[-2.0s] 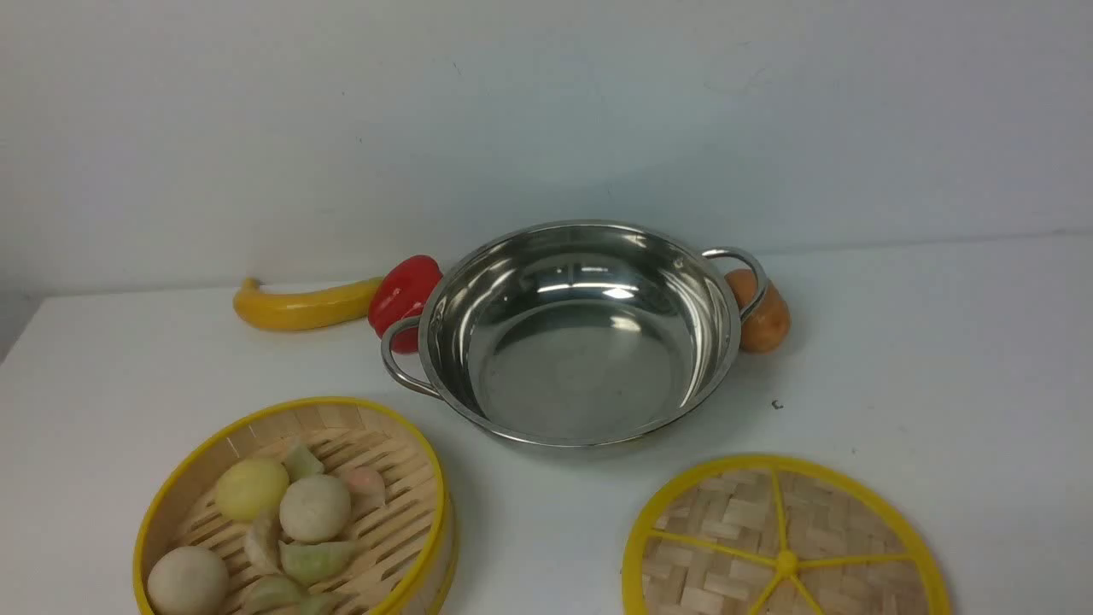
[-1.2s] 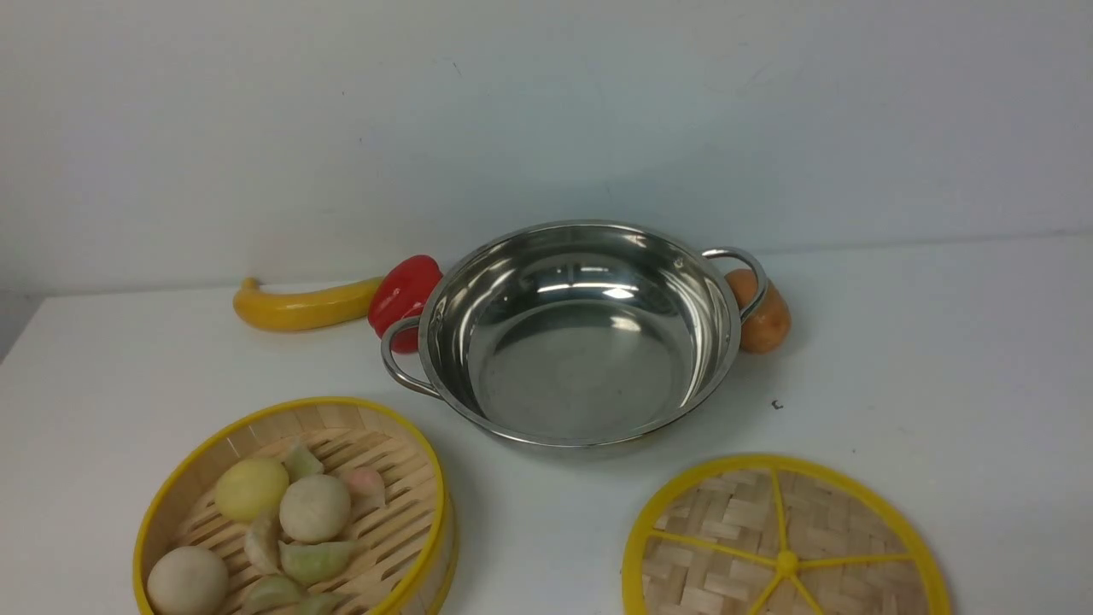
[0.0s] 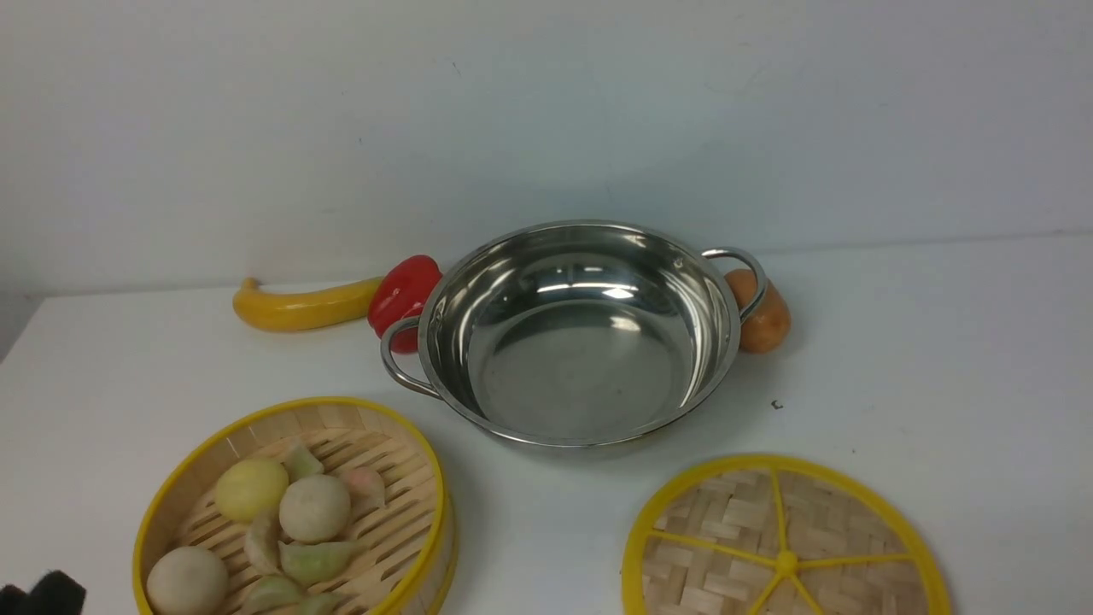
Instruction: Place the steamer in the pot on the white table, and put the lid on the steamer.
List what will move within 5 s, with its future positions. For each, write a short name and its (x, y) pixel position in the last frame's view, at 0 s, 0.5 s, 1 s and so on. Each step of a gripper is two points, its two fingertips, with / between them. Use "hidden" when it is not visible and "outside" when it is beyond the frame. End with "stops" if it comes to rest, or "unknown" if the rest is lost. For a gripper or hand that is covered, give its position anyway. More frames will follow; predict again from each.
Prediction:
bamboo steamer with food: (297, 533) (297, 533) (297, 533) (297, 533) (297, 533) (297, 533) (297, 533) (297, 533) (293, 532) (287, 526) (256, 526)
robot's left gripper: (29, 580)/(68, 568) (46, 556)/(81, 544) (181, 501)/(219, 516) (328, 541)/(361, 549) (405, 509)/(442, 512) (426, 485)/(481, 478) (442, 507)/(490, 499) (441, 504)/(484, 499) (446, 507)/(473, 504) (446, 505)/(454, 504) (415, 497)/(424, 496)

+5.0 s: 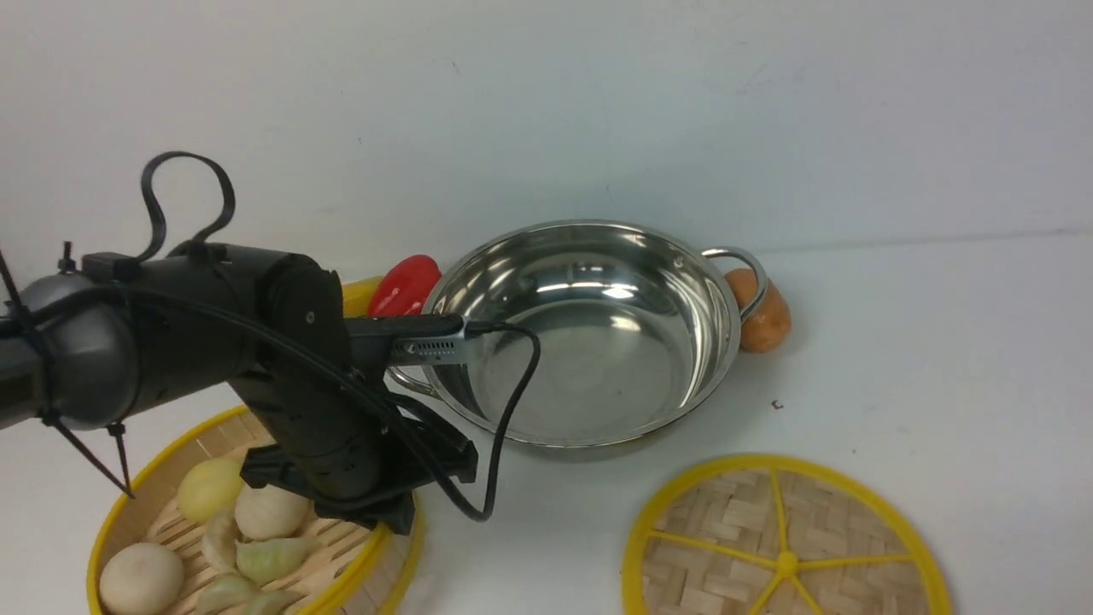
bamboo steamer with food: (256, 526) (205, 441) (284, 321) (454, 290) (523, 278) (528, 272) (543, 294) (560, 299) (560, 326) (586, 340) (586, 340)
robot's left gripper: (415, 497)/(424, 496) (348, 364)/(363, 364) (403, 245)/(418, 245) (576, 247)/(590, 249) (639, 264)/(653, 268) (643, 253)/(655, 258) (659, 277)/(671, 282) (668, 289)/(680, 295) (664, 316)/(675, 322) (666, 292)/(712, 321) (640, 267)/(693, 303)

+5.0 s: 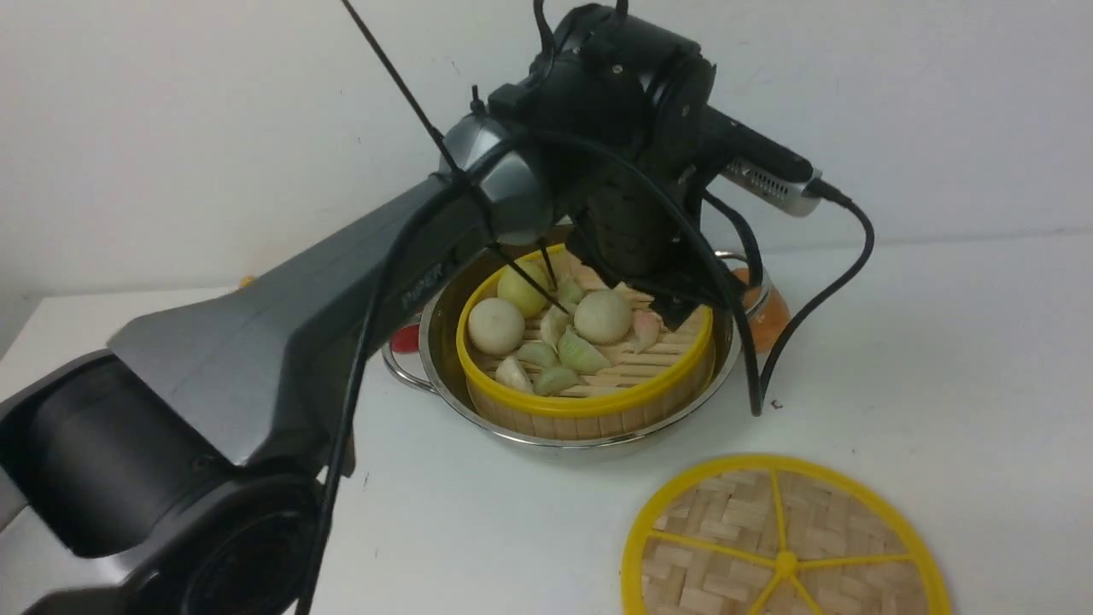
robot's left gripper: (640, 267)/(693, 303) outside outside outside (3, 565)/(14, 564) outside outside outside outside stops

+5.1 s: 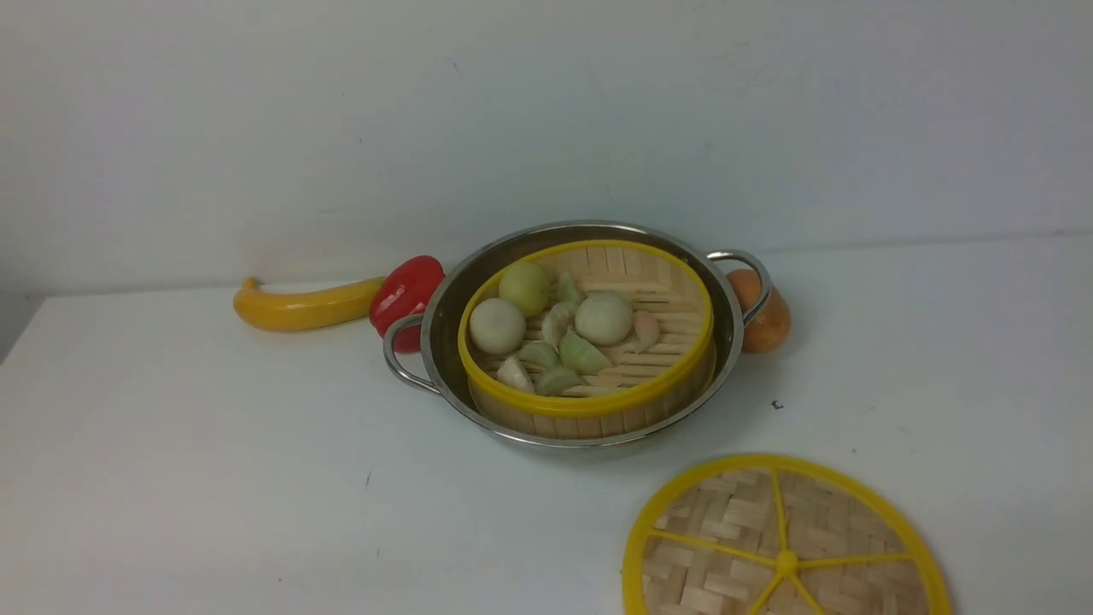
robot's right gripper: outside outside outside outside outside outside (1000, 334)/(1030, 337) (916, 419)/(935, 399) (918, 449)/(944, 425) (816, 511)/(843, 486) (784, 546)/(821, 517)

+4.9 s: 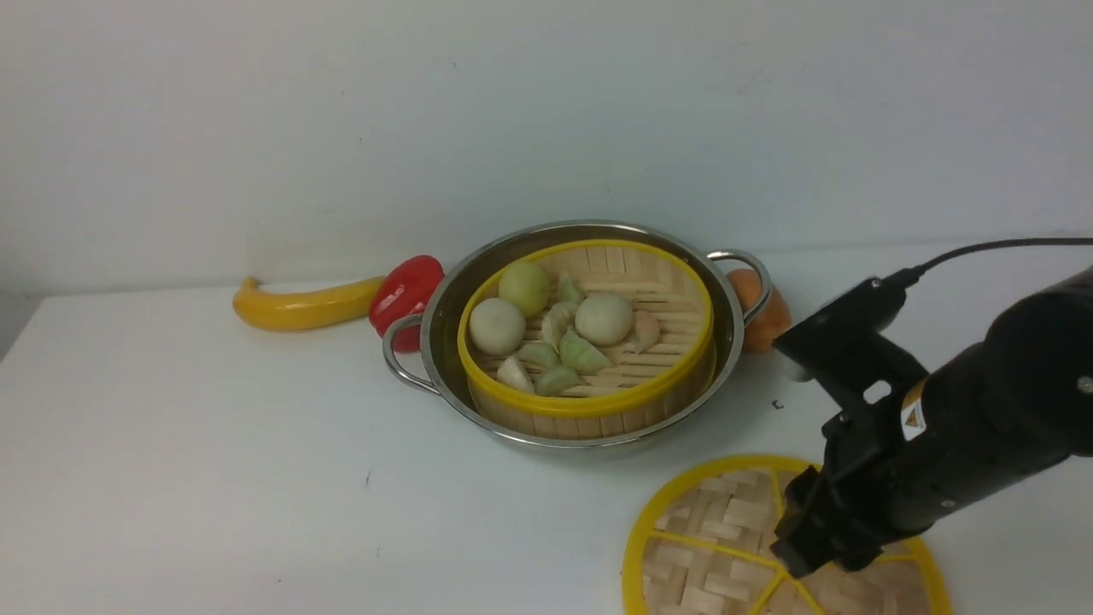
yellow-rimmed woven lid: (787, 565) (787, 565) (787, 565) (788, 565) (802, 540) (812, 447) (736, 348) (646, 278) (589, 255) (585, 274) (587, 280)
robot's right gripper: (796, 538)/(828, 511) (770, 569)/(806, 538) (761, 576)/(796, 546) (781, 574)/(805, 551) (792, 561)/(805, 548) (821, 363)/(836, 347) (749, 299)/(763, 283) (640, 200)/(654, 186) (596, 231)/(608, 218) (588, 244)/(600, 231) (587, 259)/(598, 246)

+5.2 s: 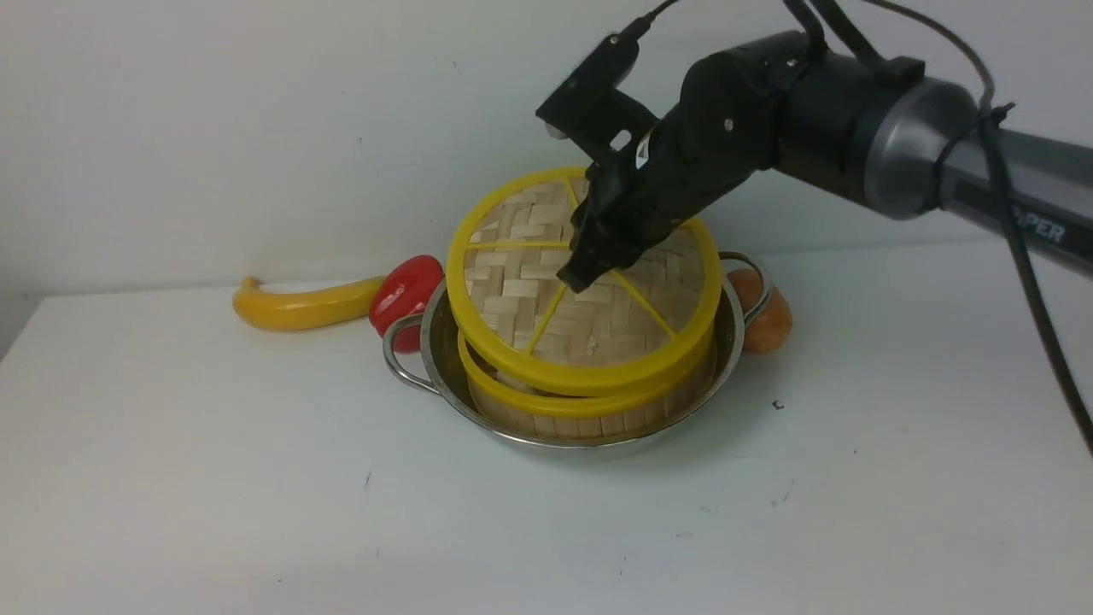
yellow-rimmed woven lid: (584, 280) (586, 284) (586, 287) (582, 292) (580, 289) (584, 299) (585, 307) (585, 313) (584, 307) (584, 307) (584, 318)
robot's right gripper: (585, 257)/(595, 244) (586, 259)/(597, 246) (586, 263)/(597, 251) (581, 270)/(592, 257) (576, 260)/(587, 248) (583, 271)/(594, 258) (582, 284)/(592, 272) (580, 281)/(590, 269) (577, 275)/(587, 263) (575, 276)/(585, 263) (566, 271)/(585, 248)

